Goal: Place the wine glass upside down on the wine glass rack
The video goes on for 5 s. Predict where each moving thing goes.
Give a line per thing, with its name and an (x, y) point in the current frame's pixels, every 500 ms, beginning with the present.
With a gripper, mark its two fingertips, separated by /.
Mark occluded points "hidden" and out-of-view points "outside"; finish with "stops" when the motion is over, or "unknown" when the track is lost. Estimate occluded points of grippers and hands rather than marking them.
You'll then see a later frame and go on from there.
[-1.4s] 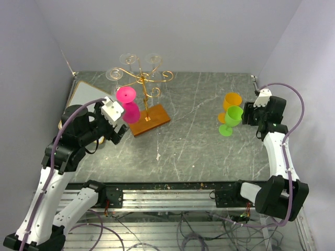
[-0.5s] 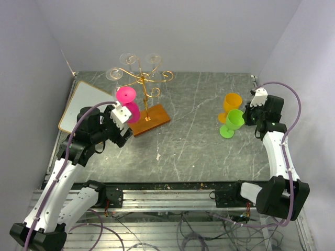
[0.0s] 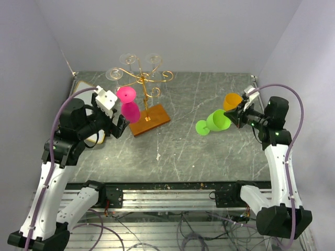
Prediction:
green wine glass: (215, 122) (205, 105) (195, 87) (188, 77) (187, 77) (184, 81) (177, 82) (172, 77) (172, 70) (183, 69) (184, 77)
robot's left gripper: (114, 106)/(130, 121) (116, 97)/(131, 109) (123, 77)/(138, 85) (143, 76)/(155, 80) (159, 81)/(164, 81) (162, 79)/(162, 79) (153, 76)/(153, 76) (141, 61)/(141, 61) (146, 52)/(146, 52) (162, 47)/(162, 47) (173, 57)/(173, 57)
robot's right gripper: (224, 113)/(225, 112) (208, 101)/(209, 100) (204, 75)/(204, 75) (202, 61)/(203, 60) (200, 63)/(200, 63) (199, 66)/(200, 64) (201, 83)/(214, 63) (203, 107)/(215, 88) (199, 127)/(208, 110) (205, 123)/(216, 108) (207, 122)/(219, 108)

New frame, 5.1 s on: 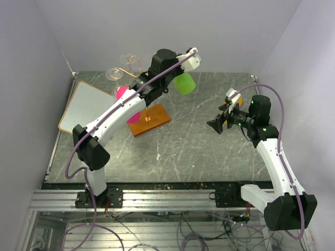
green wine glass: (183, 79) (178, 83) (173, 86) (171, 89) (171, 93) (173, 95) (176, 94) (176, 93) (173, 94) (169, 93) (166, 92)
robot's left gripper: (173, 60)/(173, 60) (167, 63)/(167, 63) (165, 66)/(165, 66) (163, 69)/(163, 69) (165, 73)/(165, 73) (169, 75)/(169, 75) (171, 75)/(171, 75) (169, 73)/(169, 73) (168, 74)/(168, 75) (167, 74)/(168, 77) (164, 75)/(166, 79)

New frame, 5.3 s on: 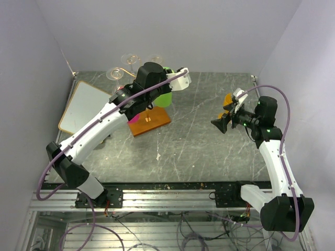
orange wine glass: (230, 107) (230, 107) (230, 107) (230, 107) (230, 107) (230, 107) (228, 106) (230, 104) (225, 104) (219, 104) (217, 111)
robot's left gripper: (161, 75)/(163, 79) (152, 80)/(155, 87) (132, 78)/(142, 97) (105, 82)/(126, 94) (98, 93)/(119, 103) (94, 95)/(115, 106) (95, 98)/(115, 108) (90, 101)/(111, 110) (86, 104)/(107, 109) (89, 91)/(110, 95) (100, 84)/(120, 91)
robot's right gripper: (211, 121)/(223, 107) (216, 119)/(229, 106) (225, 114)/(240, 104) (239, 105)/(258, 103) (242, 98)/(257, 96) (234, 101)/(241, 99) (237, 100)/(238, 100) (240, 99)/(241, 98) (235, 97)/(236, 97) (229, 98)/(229, 98) (226, 103)/(227, 103)

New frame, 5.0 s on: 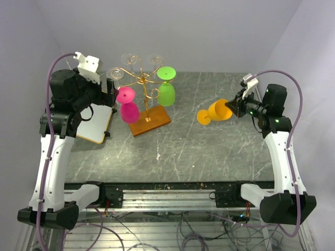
orange wine glass: (216, 111) (228, 99) (222, 81) (209, 68) (198, 69) (194, 71) (192, 76) (180, 83) (167, 95) (169, 103) (172, 105)
robot's left gripper: (99, 84)/(118, 91) (114, 76)/(133, 86) (123, 74)/(141, 83) (140, 70)/(155, 75) (160, 72)/(169, 75) (166, 74)/(170, 75) (168, 77)/(168, 77) (153, 73)/(153, 73) (140, 77)/(140, 77) (150, 88)/(150, 88) (158, 84)/(158, 84)
robot's right gripper: (226, 103)/(226, 103) (241, 89)/(242, 88) (237, 72)/(237, 71) (227, 55)/(227, 54) (211, 57)/(211, 56) (208, 59)/(209, 58) (207, 65)/(209, 61) (207, 72)/(218, 57) (213, 81)/(229, 66) (208, 115)/(221, 100) (210, 126)/(223, 113)

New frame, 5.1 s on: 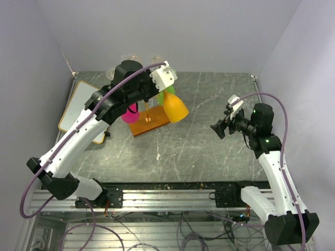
orange wine glass: (173, 102) (169, 100) (168, 101) (163, 103) (160, 104) (159, 105) (158, 108) (159, 111) (161, 111) (163, 111) (154, 107)
robot's left gripper: (158, 83)/(158, 83) (155, 80)/(155, 80) (155, 82)/(155, 82) (153, 85)/(153, 85) (149, 85)/(149, 85) (148, 86)/(148, 86) (149, 89)/(149, 89) (151, 92)/(151, 92) (154, 92)/(154, 92) (157, 91)/(157, 91) (157, 91)/(158, 95)

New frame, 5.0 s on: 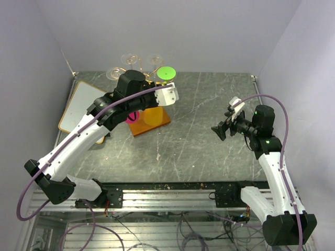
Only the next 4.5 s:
robot's left gripper: (157, 90)/(158, 94) (157, 90)/(159, 96) (158, 90)/(160, 97) (160, 91)/(164, 104) (159, 92)/(164, 114) (121, 76)/(138, 93) (72, 96)/(96, 98) (75, 105)/(98, 106) (69, 106)/(93, 106) (65, 108)/(89, 106)
robot's right gripper: (212, 127)/(224, 114) (212, 127)/(224, 114) (212, 127)/(224, 114) (212, 127)/(224, 114) (212, 128)/(225, 114) (220, 119)/(238, 110) (230, 110)/(251, 107) (233, 103)/(255, 100) (233, 107)/(254, 103) (231, 111)/(251, 105)

